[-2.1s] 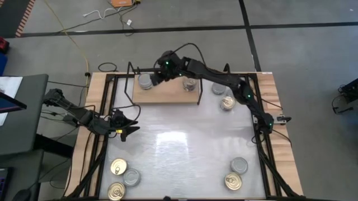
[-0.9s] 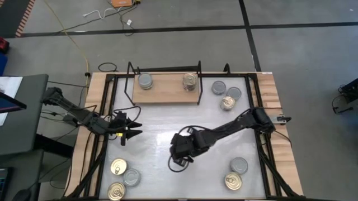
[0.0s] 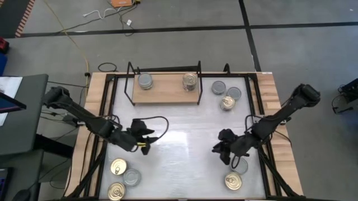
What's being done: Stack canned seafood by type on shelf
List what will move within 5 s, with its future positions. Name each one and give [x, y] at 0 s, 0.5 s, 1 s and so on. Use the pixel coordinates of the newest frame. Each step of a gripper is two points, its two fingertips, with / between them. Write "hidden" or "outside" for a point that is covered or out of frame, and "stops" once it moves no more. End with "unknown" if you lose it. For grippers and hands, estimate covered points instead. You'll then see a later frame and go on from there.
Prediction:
gold pull-tab can: [119, 167] [119, 167] [119, 167] [119, 167] [125, 160] [149, 153] [168, 147] stops
robot's left gripper: [155, 132]/[158, 138] [151, 146]/[156, 151] [124, 158]/[131, 161] [116, 166]/[123, 169] [131, 155]/[138, 157] [177, 140]/[180, 143] [167, 139]/[171, 142] [155, 141]/[160, 143] stops
robot's right gripper: [212, 151]/[213, 148] [212, 152]/[213, 149] [211, 152]/[213, 149] [211, 152]/[213, 149] [211, 152]/[212, 149] [211, 152]/[212, 149] [211, 152]/[212, 149] [193, 150]/[195, 149] [179, 147]/[182, 146] [177, 142]/[179, 142] [177, 141]/[180, 141]

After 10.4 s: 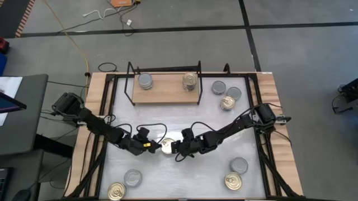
robot's left gripper: [158, 144]/[162, 145] [160, 144]/[164, 145] [162, 145]/[165, 147] [160, 144]/[164, 145] [160, 144]/[164, 145] [159, 144]/[165, 146] [160, 147]/[165, 148] [161, 153]/[167, 153] [163, 154]/[169, 154] [164, 151]/[170, 151] [165, 150]/[171, 149]

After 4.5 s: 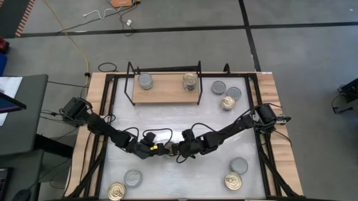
gold pull-tab can: [171, 149] [171, 150] [172, 151] [172, 151] [176, 142] [183, 123] [189, 101] [190, 95] stops
robot's left gripper: [164, 151]/[170, 151] [165, 150]/[171, 149] [166, 152]/[170, 151] [166, 152]/[170, 152] [170, 144]/[173, 144] [181, 112]/[185, 111] [185, 102]/[189, 100] [187, 96]/[191, 94] [184, 91]/[188, 89] [185, 94]/[189, 91] [186, 95]/[190, 91]
robot's right gripper: [177, 147]/[177, 147] [177, 147]/[177, 147] [176, 147]/[177, 147] [175, 148]/[176, 148] [198, 141]/[201, 139] [218, 136]/[220, 134] [219, 133]/[221, 130] [223, 131]/[225, 128] stops

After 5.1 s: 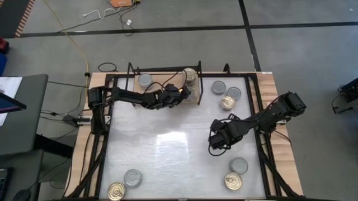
robot's left gripper: [185, 96]/[190, 92] [185, 96]/[191, 92] [184, 97]/[189, 93] [185, 98]/[190, 94] [186, 101]/[191, 98] [183, 96]/[188, 92] [184, 99]/[190, 98] [173, 112]/[179, 115] [160, 130]/[166, 136] [150, 142]/[154, 149] [132, 162]/[134, 171]
robot's right gripper: [221, 130]/[223, 128] [221, 130]/[223, 128] [221, 130]/[222, 128] [221, 131]/[222, 128] [220, 131]/[221, 128] [218, 132]/[220, 129] [217, 132]/[219, 129] [208, 135]/[210, 133] [209, 133]/[210, 132] [203, 139]/[203, 139] [187, 148]/[187, 148]

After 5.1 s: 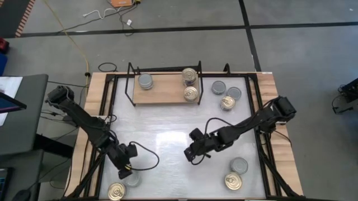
silver can: [133, 178] [132, 178] [152, 158] [154, 148] stops
robot's left gripper: [130, 165]/[132, 173] [130, 170]/[133, 179] [147, 149]/[152, 156] [151, 133]/[155, 139] [141, 137]/[146, 143] [141, 137]/[147, 143] [141, 137]/[147, 143] [142, 137]/[147, 142] [144, 139]/[151, 144] [139, 141]/[145, 146] [141, 144]/[147, 149]
robot's right gripper: [187, 150]/[187, 150] [187, 148]/[187, 148] [186, 148]/[186, 148] [185, 148]/[185, 148] [185, 147]/[185, 147] [184, 147]/[185, 146] [184, 147]/[185, 146] [185, 147]/[185, 146] [178, 149]/[180, 148] [162, 152]/[165, 151] [161, 148]/[164, 146]

